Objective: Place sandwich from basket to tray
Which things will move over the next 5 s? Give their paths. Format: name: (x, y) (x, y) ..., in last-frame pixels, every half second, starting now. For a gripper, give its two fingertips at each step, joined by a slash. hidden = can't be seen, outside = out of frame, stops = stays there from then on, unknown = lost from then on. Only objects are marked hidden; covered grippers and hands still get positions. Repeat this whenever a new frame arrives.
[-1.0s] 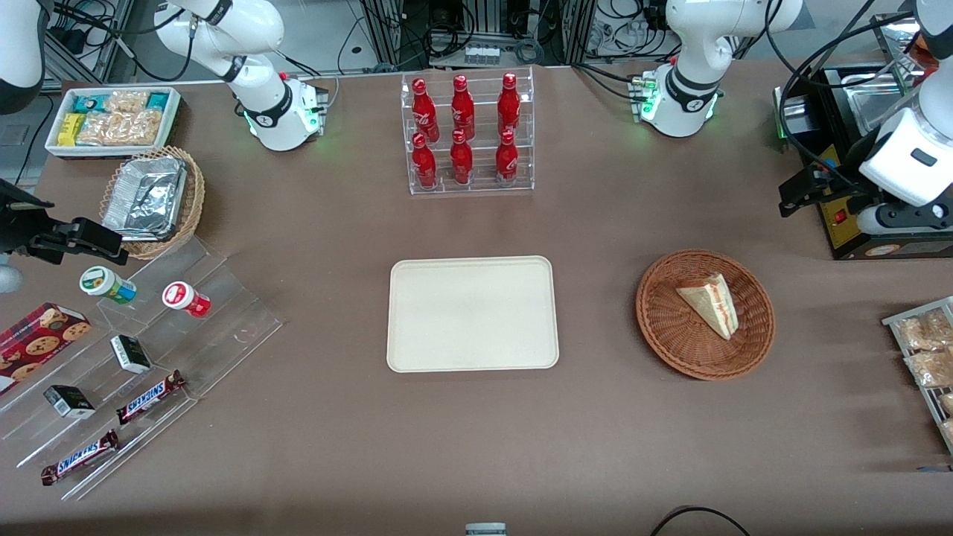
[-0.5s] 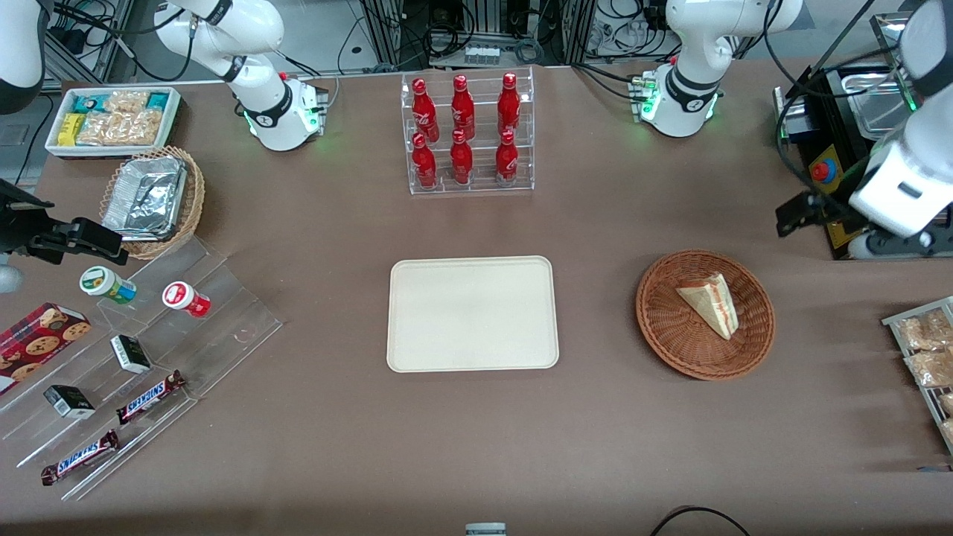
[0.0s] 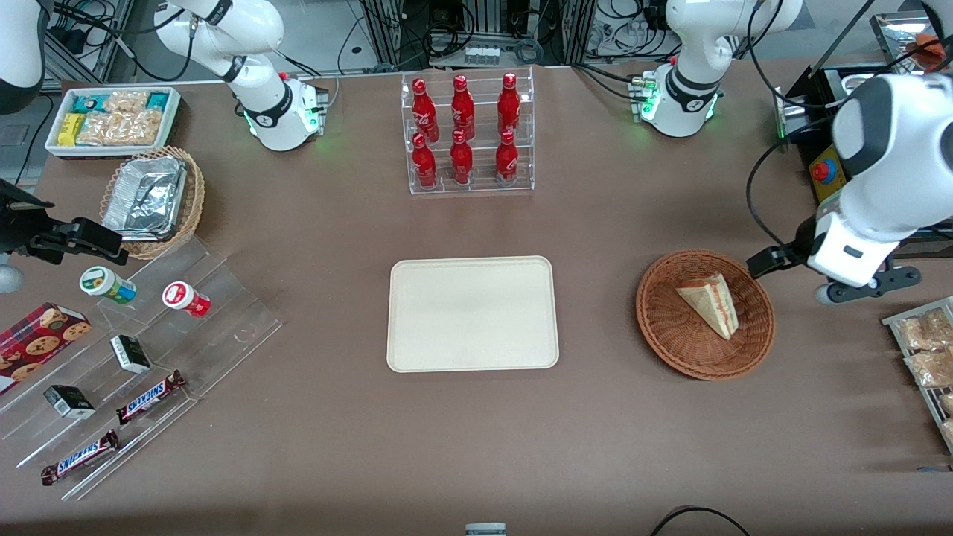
triangular sandwich: (712, 304) (712, 304) (712, 304) (712, 304) (712, 304) (710, 307) (699, 317) (673, 324) (580, 315) (523, 311) (505, 316)
gripper: (754, 274)/(802, 261) (721, 287)/(757, 267) (714, 293)/(746, 269) (702, 305)/(731, 280) (696, 303)/(721, 282) (702, 297)/(712, 289) (711, 295)/(718, 292) (663, 297)/(671, 295) (573, 288)/(581, 287) (525, 287)/(532, 288) (509, 296)/(516, 296)

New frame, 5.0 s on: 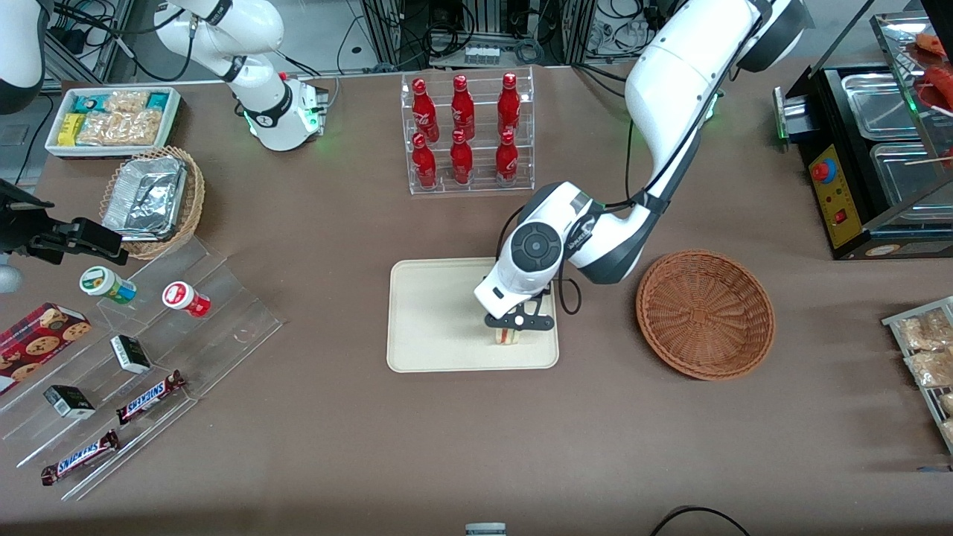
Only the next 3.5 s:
gripper: (509, 295)/(516, 295) (511, 305)/(518, 305) (504, 306)/(519, 306) (490, 306)/(530, 307) (508, 316)/(553, 315) (599, 338)/(648, 331) (697, 320)/(752, 315) (744, 261)/(804, 255)

